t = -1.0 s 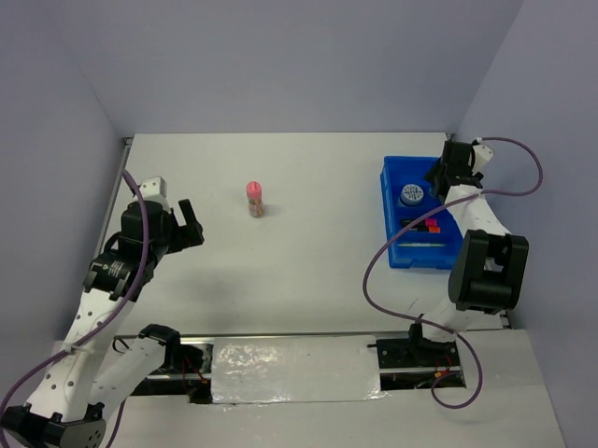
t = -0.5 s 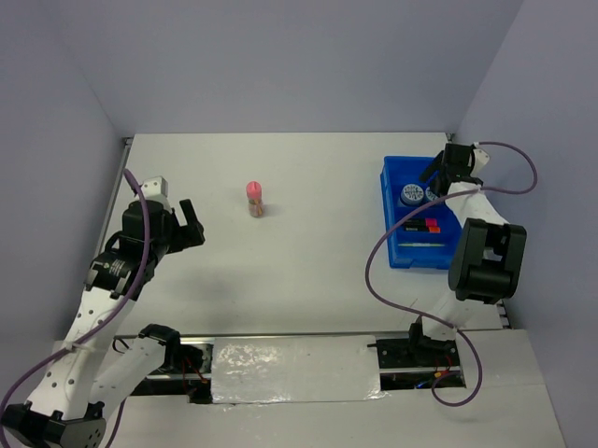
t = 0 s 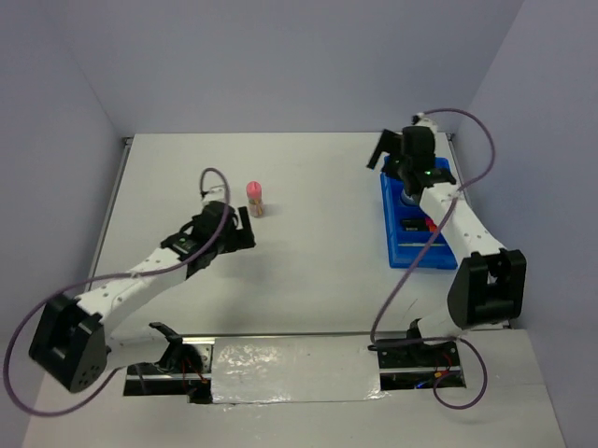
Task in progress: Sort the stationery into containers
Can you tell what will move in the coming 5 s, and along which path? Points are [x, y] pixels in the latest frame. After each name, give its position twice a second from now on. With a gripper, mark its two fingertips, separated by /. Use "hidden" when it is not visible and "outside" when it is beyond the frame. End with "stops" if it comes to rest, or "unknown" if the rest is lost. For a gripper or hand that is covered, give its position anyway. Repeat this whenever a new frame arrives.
clear tube with pink cap: [254, 199] hidden hidden hidden [288, 203] [288, 218] [283, 216] [385, 184] [417, 173] stops
robot's left gripper: [221, 239]/[251, 234] [241, 208]/[270, 205] [249, 186]/[264, 184] [251, 189]/[267, 187] [281, 198]/[291, 197] [281, 206]/[289, 207] [264, 193]/[285, 191] [173, 190]/[204, 177] [163, 241]/[199, 237] [156, 237]/[193, 230] [121, 204]/[157, 188]
robot's right gripper: [375, 160]/[402, 171] [344, 188]/[370, 192] [334, 188]/[358, 190] [324, 201]/[344, 193] [292, 227]/[307, 204] [281, 231]/[291, 217] [278, 229]/[285, 218] [387, 175]/[396, 189] [421, 164]/[423, 179] [415, 137]/[423, 165] [384, 172]/[416, 179]

